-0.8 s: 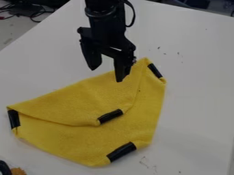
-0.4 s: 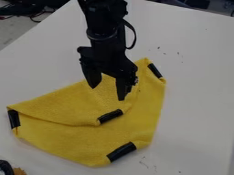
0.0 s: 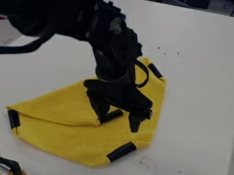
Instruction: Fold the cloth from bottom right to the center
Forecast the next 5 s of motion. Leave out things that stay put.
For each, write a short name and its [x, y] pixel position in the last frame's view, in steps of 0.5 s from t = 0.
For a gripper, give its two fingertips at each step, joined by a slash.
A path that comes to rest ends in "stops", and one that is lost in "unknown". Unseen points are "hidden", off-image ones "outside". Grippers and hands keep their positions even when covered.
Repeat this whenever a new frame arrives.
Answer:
yellow cloth with black tape: [99, 115] [99, 115] [99, 115] [99, 115] [99, 115] [97, 115] [95, 116] [92, 110] [90, 104] [90, 101] [89, 100]
black robot gripper: [103, 118]/[134, 132] [104, 129]/[136, 143] [106, 141]/[138, 154] [105, 149]/[136, 161] [106, 154]/[136, 165] [116, 158]/[127, 162] [117, 158]/[124, 161] [118, 135]/[123, 137] [108, 112]/[114, 114] [102, 99]/[107, 101] [96, 90]/[105, 95]

